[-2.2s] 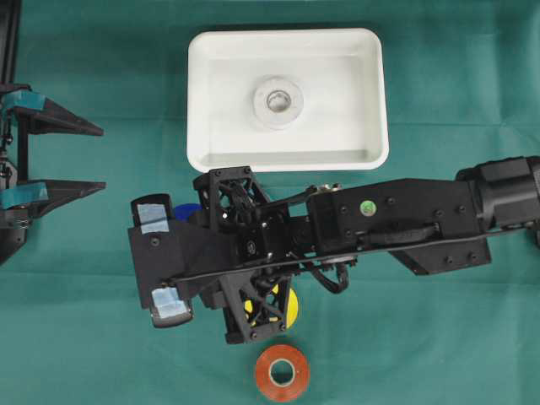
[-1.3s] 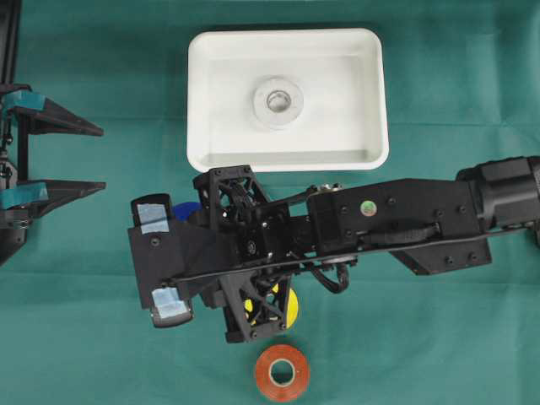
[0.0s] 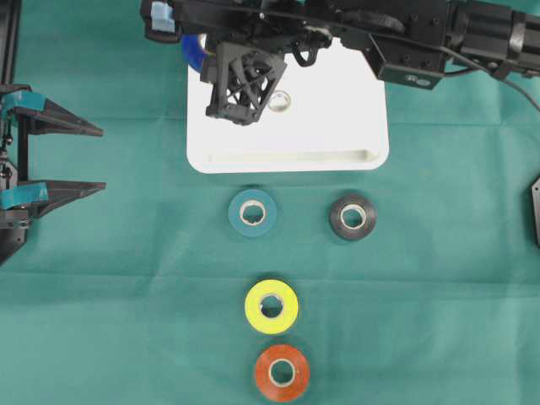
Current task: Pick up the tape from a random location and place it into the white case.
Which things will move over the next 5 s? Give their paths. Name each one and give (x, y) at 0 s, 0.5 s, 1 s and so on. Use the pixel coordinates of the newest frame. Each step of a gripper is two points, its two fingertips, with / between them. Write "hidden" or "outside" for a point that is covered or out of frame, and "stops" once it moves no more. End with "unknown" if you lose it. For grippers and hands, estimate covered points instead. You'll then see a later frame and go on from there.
blue tape roll: (212, 45) (257, 41) (303, 37) (339, 34) (339, 34) (339, 34) (339, 35) (337, 51) (332, 83) (334, 105) (335, 110)
robot's right gripper: (197, 74)/(204, 50) (235, 68)/(242, 44) (303, 64)/(312, 41) (322, 61)/(331, 39) (322, 61)/(331, 38) (322, 60)/(331, 38) (322, 61)/(331, 38) (321, 73)/(330, 52) (317, 102)/(325, 82) (319, 124)/(327, 106) (320, 127)/(328, 109)

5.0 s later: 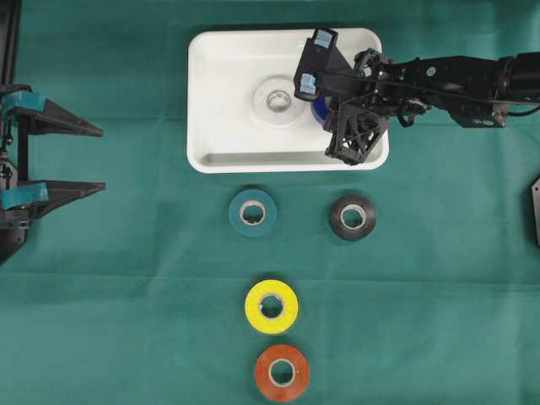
robot's left gripper: (103, 129)/(104, 191) (103, 129)/(104, 191) (103, 130)/(104, 191) (103, 130)/(104, 191) (103, 130)/(104, 191) (103, 130)/(104, 191) (102, 129)/(104, 191) (102, 129)/(104, 191) (102, 130)/(104, 191) (104, 146)/(101, 209) (105, 169)/(95, 232)
robot's right gripper: (320, 127)/(328, 109) (315, 137)/(332, 97) (320, 113)/(340, 67) (335, 84)/(358, 33) (316, 141)/(331, 85) (317, 181)/(325, 122) (384, 175)/(390, 112) (442, 184)/(445, 122) (460, 195)/(462, 137) stops

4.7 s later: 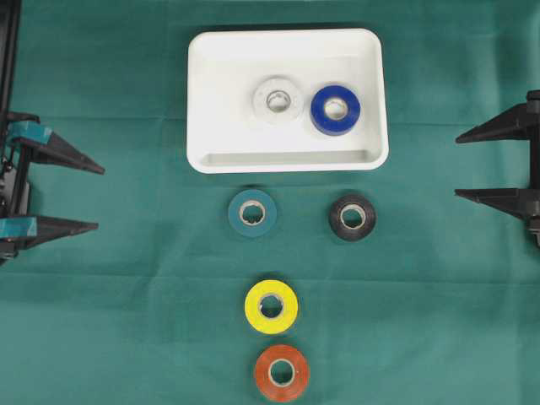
robot's left gripper: (105, 167)/(95, 230) (114, 169)/(104, 233) (176, 171)/(168, 236) (253, 172)/(249, 237) (271, 174)/(271, 236) (255, 183)/(258, 242) (255, 182)/(259, 241) (255, 182)/(259, 241) (258, 183)/(263, 242) (258, 196)/(263, 251) (260, 212)/(263, 264)

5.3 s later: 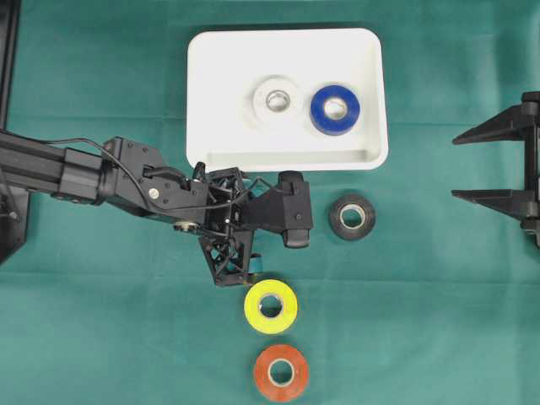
teal tape roll: (252, 213) (252, 213) (252, 213) (251, 212) (250, 211) (244, 206) (236, 196) (230, 187) (229, 187) (234, 168) (238, 149)
robot's left gripper: (254, 216)/(258, 267) (255, 224)/(257, 259) (255, 236)/(256, 246) (255, 236)/(255, 246) (257, 235)/(257, 246) (253, 228)/(254, 240) (248, 210)/(248, 224) (243, 204)/(244, 218) (243, 203)/(243, 217) (243, 204)/(244, 218) (245, 168)/(247, 182)

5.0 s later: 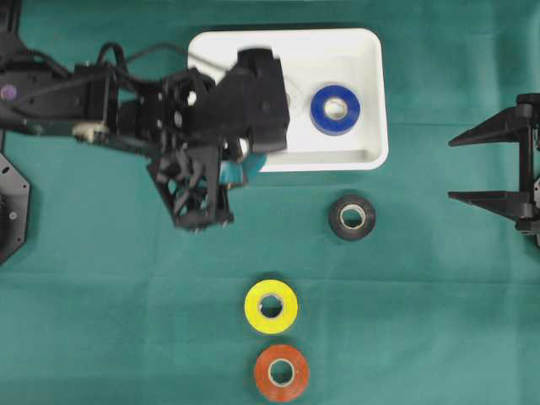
teal tape roll: (238, 149) (224, 65) (208, 28) (215, 29) (222, 30) (223, 31) (223, 41) (224, 63) (226, 87) (227, 101) (229, 108)
robot's left gripper: (245, 168)/(247, 182) (235, 83)/(240, 94) (221, 39)/(227, 50) (221, 41)/(227, 52) (238, 40)/(244, 50) (237, 40)/(243, 51) (235, 43)/(241, 53) (241, 74)/(247, 84) (236, 102)/(240, 110) (237, 104)/(242, 113) (232, 87)/(254, 129)

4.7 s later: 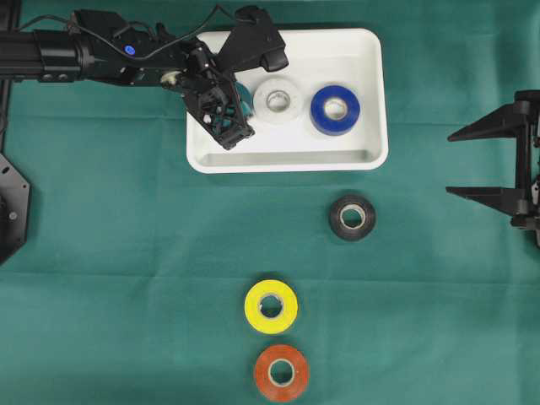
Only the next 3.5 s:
robot's left gripper: (233, 95)/(248, 123) (231, 86)/(254, 128) (236, 56)/(258, 107) (241, 37)/(262, 93) (257, 107)/(266, 169) (248, 124)/(254, 187) (204, 116)/(209, 182) (154, 120)/(153, 190)
robot's right gripper: (451, 193)/(454, 136) (451, 193)/(454, 136) (451, 193)/(454, 136) (451, 193)/(454, 136) (451, 193)/(454, 136) (451, 192)/(454, 135) (452, 187)/(455, 128) (454, 184)/(457, 125)

